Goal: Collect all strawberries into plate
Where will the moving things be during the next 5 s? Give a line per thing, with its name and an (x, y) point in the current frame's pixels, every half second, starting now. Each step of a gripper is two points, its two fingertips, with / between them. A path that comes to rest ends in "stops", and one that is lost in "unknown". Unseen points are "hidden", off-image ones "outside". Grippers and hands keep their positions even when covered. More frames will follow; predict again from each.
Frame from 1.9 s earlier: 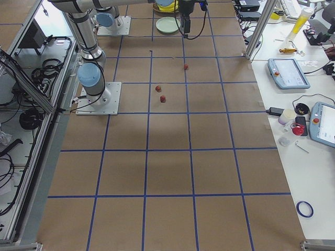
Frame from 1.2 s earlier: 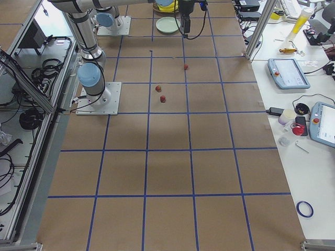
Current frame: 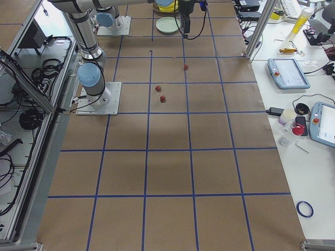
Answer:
red strawberry: (163, 99) (163, 99) (163, 99) (163, 99) (163, 99) (163, 99) (167, 81) (173, 58) (168, 53) (165, 51) (165, 50)
robot's right gripper: (183, 28)/(185, 38) (183, 35)/(184, 45) (180, 58)/(181, 69) (170, 84)/(173, 95) (161, 93)/(164, 104) (161, 97)/(162, 103) (172, 88)/(172, 91) (174, 57)/(173, 60) (166, 48)/(165, 51) (167, 45)/(165, 52) (172, 51)/(171, 60)

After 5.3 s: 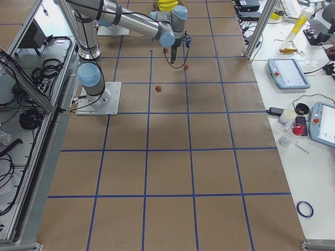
red strawberry: (158, 88) (158, 88) (158, 88) (161, 81) (167, 67) (174, 52) hidden hidden hidden hidden hidden
robot's right gripper: (171, 63)/(172, 72) (160, 81)/(163, 90) (157, 84)/(159, 93) (160, 86)/(161, 89) (170, 61)/(170, 64) (176, 47)/(175, 50) (176, 46)/(174, 51) (180, 51)/(178, 59) (185, 59)/(184, 68) (187, 62)/(185, 70) (186, 65)/(185, 69)

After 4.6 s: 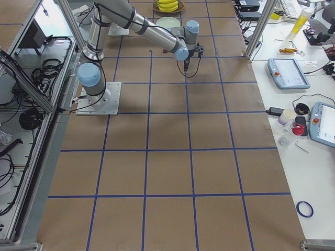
red strawberry: (186, 67) (186, 67) (177, 54) (169, 42) (168, 43) stops
robot's left gripper: outside outside outside outside outside outside outside outside outside/(176, 2) (172, 16)/(171, 23) (167, 32)/(167, 38)
robot's right gripper: (187, 62)/(185, 70) (186, 65)/(186, 69) (185, 51)/(184, 55) (168, 40)/(166, 43) (168, 40)/(166, 45) (174, 39)/(173, 47) (180, 49)/(181, 58) (179, 38)/(180, 48) (180, 30)/(180, 40) (183, 31)/(183, 41) (184, 32)/(184, 42)

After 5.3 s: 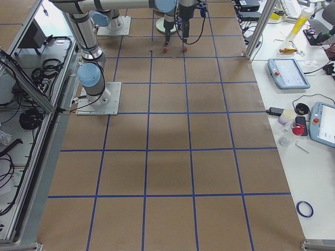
red strawberry: (185, 49) (185, 49) (185, 49) (185, 49) (185, 49) (185, 49) (185, 49) (185, 49) (186, 46) (184, 42) (177, 36)
red strawberry: (165, 44) (168, 39) (170, 34) (169, 31) (167, 30) (165, 29) stops
robot's left gripper: (166, 37)/(166, 43) (164, 42)/(165, 47) (168, 39)/(168, 42) (171, 25)/(170, 28) (167, 25)/(167, 28) (175, 26)/(176, 32) (183, 37)/(185, 43) (184, 46)/(186, 51) (186, 46)/(187, 48) (180, 36)/(180, 38) (168, 24)/(168, 27)

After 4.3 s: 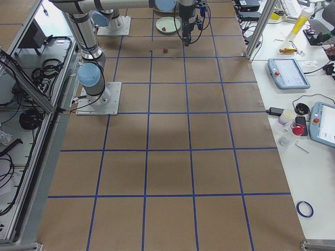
red strawberry: (165, 50) (165, 50) (165, 50) (165, 50) (165, 50) (167, 45) (169, 38) (170, 32) (171, 28) (173, 24) (173, 22)
red strawberry: (186, 44) (180, 38) (174, 32) (167, 26) hidden hidden hidden (167, 26) stops
robot's left gripper: (184, 40)/(185, 43) (173, 28)/(172, 30) (165, 23)/(165, 26) (169, 25)/(170, 32) (167, 42)/(169, 48) (165, 49)/(166, 55) (166, 49)/(166, 52) (170, 33)/(170, 36) (170, 23)/(170, 25) (173, 16)/(174, 22) outside/(177, 6)

